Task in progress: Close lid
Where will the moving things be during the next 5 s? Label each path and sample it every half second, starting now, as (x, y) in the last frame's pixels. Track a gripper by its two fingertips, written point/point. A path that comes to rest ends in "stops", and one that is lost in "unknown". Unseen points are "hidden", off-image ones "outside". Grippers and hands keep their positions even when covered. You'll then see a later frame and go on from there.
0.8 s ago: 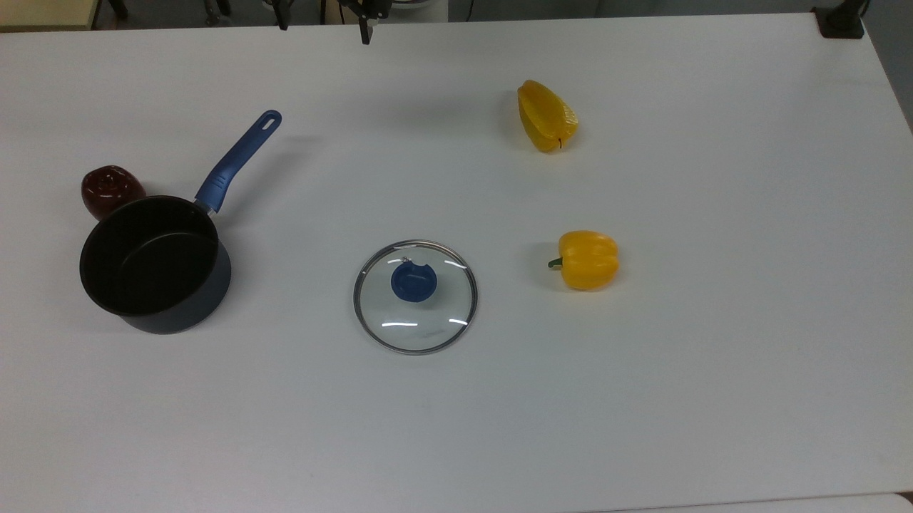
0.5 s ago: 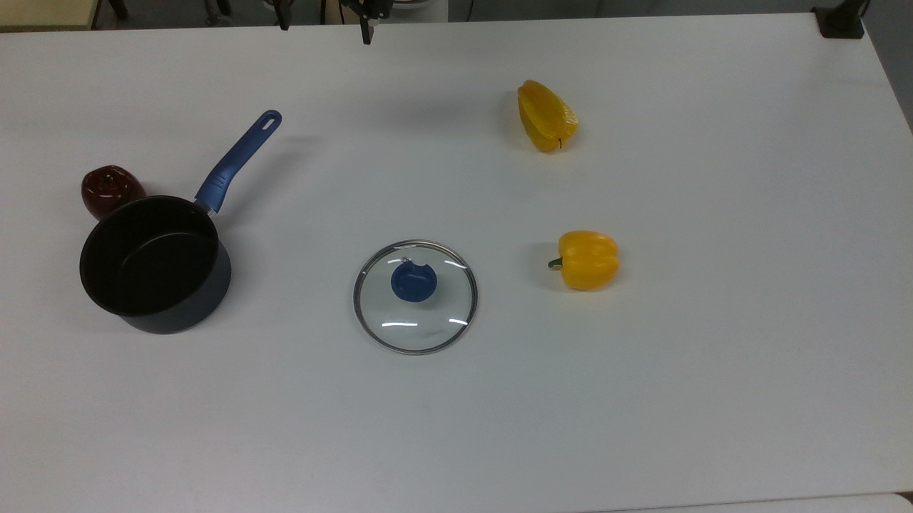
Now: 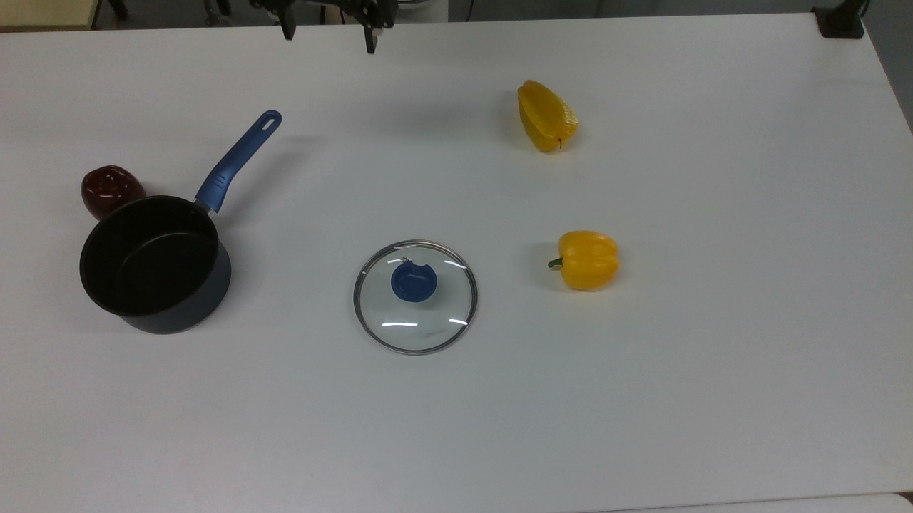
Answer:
glass lid with blue knob: (415, 295) (415, 295) (415, 295) (415, 295) (416, 296) (417, 296) (385, 274) (284, 228) (164, 213) (116, 243) (136, 253)
gripper: (294, 41)/(367, 51) (339, 128)/(410, 137) (380, 217)/(446, 225) (387, 264)/(450, 271) (389, 279)/(449, 285) (396, 284)/(441, 288) (383, 272)/(429, 277) (259, 199)/(308, 214) (131, 181)/(178, 198) (87, 219)/(131, 237) (105, 230)/(148, 247)

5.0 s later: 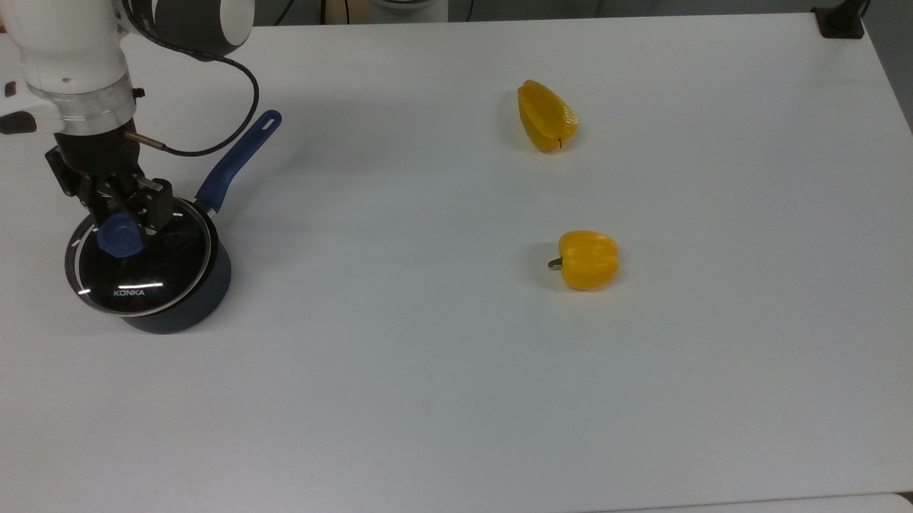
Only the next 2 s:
gripper: (107, 230)/(149, 247) (118, 232)/(160, 249) (114, 230)/(159, 248) (110, 201)/(173, 224) (242, 119)/(319, 134)

